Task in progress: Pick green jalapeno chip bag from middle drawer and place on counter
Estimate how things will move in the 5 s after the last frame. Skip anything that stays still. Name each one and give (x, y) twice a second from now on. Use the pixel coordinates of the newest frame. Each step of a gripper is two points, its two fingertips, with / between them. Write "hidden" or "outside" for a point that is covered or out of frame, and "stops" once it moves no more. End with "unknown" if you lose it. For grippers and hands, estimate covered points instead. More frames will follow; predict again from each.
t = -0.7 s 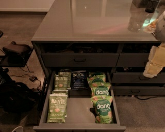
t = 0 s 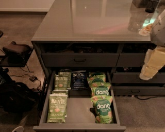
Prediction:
robot gripper: (143, 78)/(140, 33) (113, 95)/(108, 56) (85, 110)/(80, 74) (68, 115)/(67, 81) (59, 114)/(61, 82) (54, 110)/(58, 80) (49, 106)/(56, 77) (50, 110)/(57, 84) (50, 112)/(59, 87) (48, 114)/(56, 90) (47, 117)/(57, 93)

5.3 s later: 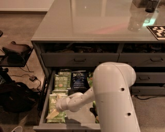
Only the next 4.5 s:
green jalapeno chip bag: (57, 109) (56, 110) (56, 112) (57, 110) (58, 106) (59, 98) (65, 86) (70, 73) (75, 63) (74, 58)
robot gripper: (47, 118)/(57, 95) (50, 115)/(57, 100) (52, 111)/(56, 104) (55, 108)/(56, 105) (54, 103)/(55, 100) (55, 96)/(56, 92) (63, 83)/(65, 78) (71, 70)/(73, 65) (76, 58)/(78, 53) (73, 52)/(75, 47)

